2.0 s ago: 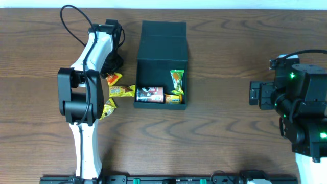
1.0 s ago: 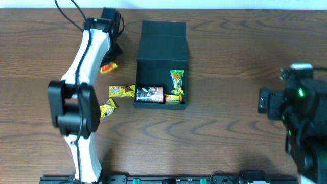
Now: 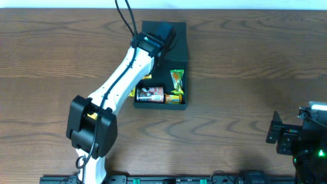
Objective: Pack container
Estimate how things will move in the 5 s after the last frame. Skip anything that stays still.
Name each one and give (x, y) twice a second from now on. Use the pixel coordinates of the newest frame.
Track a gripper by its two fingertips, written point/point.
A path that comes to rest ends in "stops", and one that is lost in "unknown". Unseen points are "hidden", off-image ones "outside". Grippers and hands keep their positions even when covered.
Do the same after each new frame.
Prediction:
yellow-orange snack packet: (145, 72) (157, 77) (165, 81) stops
robot's left gripper: (141, 69)/(142, 69) (158, 81)/(159, 81) (163, 83)/(163, 83) (164, 84)/(164, 84) (164, 82)/(164, 82) (165, 81)/(166, 81) (166, 86)/(168, 85) (163, 80)/(173, 79) (137, 45)/(146, 44) (93, 68)/(99, 68) (82, 102)/(96, 102)
robot's right gripper: (275, 112)/(318, 116) (274, 112)/(317, 116) (274, 112)/(317, 117) (273, 113)/(315, 117) (273, 113)/(315, 117) (273, 112)/(315, 116) (273, 112)/(315, 116) (273, 112)/(315, 116) (273, 112)/(316, 116) (274, 111)/(316, 115) (267, 112)/(310, 112)

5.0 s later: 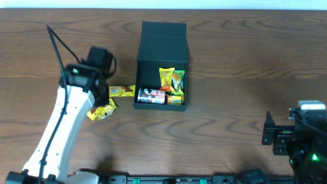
yellow snack packet: (102, 110) (102, 110) (102, 110) (102, 110) (102, 110) (99, 106) (113, 98) (131, 89) (149, 80) (153, 78) (153, 78)
robot's left gripper: (82, 102)/(96, 102) (95, 97)/(118, 106) (88, 100)/(108, 114) (98, 103)/(108, 111) (103, 108)/(104, 108) (100, 105)/(100, 106) (109, 45)/(110, 45) (147, 60)/(148, 60) (147, 66)/(148, 66) (113, 61)/(125, 68) (111, 62)/(126, 78)

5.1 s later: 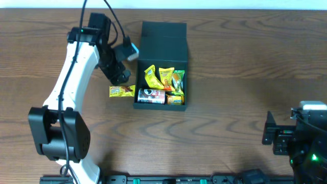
yellow and brown snack packet: (122, 91) (122, 91) (122, 91) (123, 84) (124, 68) (125, 51) (138, 50) (151, 67) (146, 76) (144, 78) (143, 77)
robot's left gripper: (114, 67)/(127, 83) (119, 84)/(127, 96) (117, 83)/(123, 93) (117, 83)/(124, 92) (122, 89)/(122, 89) (118, 64)/(119, 65) (137, 51)/(138, 51) (146, 68)/(146, 67) (144, 70)/(145, 70) (146, 62)/(146, 61) (95, 25)/(95, 25)
robot's right gripper: (268, 112)/(311, 113) (269, 112)/(312, 113) (273, 109)/(315, 113) (273, 107)/(316, 112) (273, 106)/(316, 111) (274, 104)/(317, 110) (274, 104)/(317, 110) (273, 108)/(315, 113) (273, 108)/(316, 113) (269, 102)/(311, 106) (226, 56)/(226, 56)

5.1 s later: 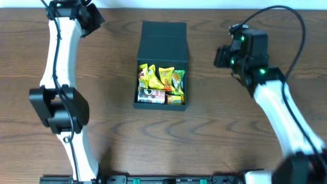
dark green box with hinged lid: (161, 66) (161, 66) (161, 66) (161, 66) (161, 66) (161, 61) (160, 55) (159, 53) (161, 52) (161, 53) (161, 57)
robot's left gripper: (95, 26)/(96, 25) (128, 44)/(128, 44) (137, 46)/(137, 46) (137, 46)/(138, 46) (138, 45)/(138, 45) (137, 44)/(137, 44) (137, 31)/(137, 31) (142, 21)/(143, 21) (140, 19)/(140, 19) stops
robot's right gripper: (216, 48)/(216, 48) (194, 46)/(194, 46) (199, 54)/(199, 54) (192, 51)/(192, 51) (186, 51)/(186, 51) (182, 43)/(182, 43) (180, 42)/(180, 42) (180, 40)/(180, 40) (184, 38)/(184, 38) (184, 39)/(184, 39) (184, 40)/(184, 40)

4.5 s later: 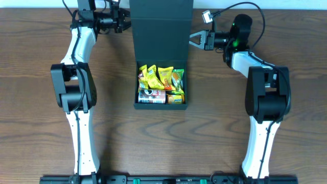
dark green box with hinged lid: (161, 53) (161, 57) (161, 61) (161, 69) (161, 77) (161, 85) stops
robot's left gripper: (141, 18)/(141, 18) (142, 19)/(142, 18) (151, 21)/(151, 21) (151, 21)/(151, 21) (150, 20)/(150, 19) (139, 24)/(140, 23) (118, 3)/(119, 3) (117, 20)/(117, 19) (77, 54)/(78, 54) (39, 86)/(81, 82) (35, 84)/(79, 81)
robot's right gripper: (184, 39)/(184, 39) (184, 40)/(184, 40) (185, 37)/(185, 37) (178, 40)/(178, 40) (189, 35)/(189, 35) (209, 29)/(209, 29) (225, 4)/(225, 4) (237, 14)/(237, 14) (232, 45)/(232, 45) (221, 64)/(249, 58) (221, 64)/(249, 58)

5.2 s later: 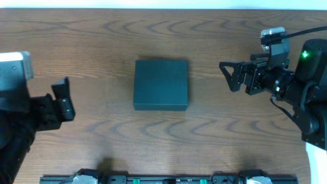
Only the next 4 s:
robot's left gripper: (18, 87)/(65, 81) (30, 118)/(67, 107) (60, 134)/(89, 126) (70, 134)/(96, 127) (79, 135)/(104, 129) stops
robot's right gripper: (221, 64)/(249, 58) (221, 64)/(249, 58) (221, 65)/(249, 58) (221, 65)/(249, 58) (221, 65)/(249, 58) (221, 65)/(249, 58) (244, 95)/(280, 90) (229, 119)/(258, 117) (225, 118)/(250, 119)

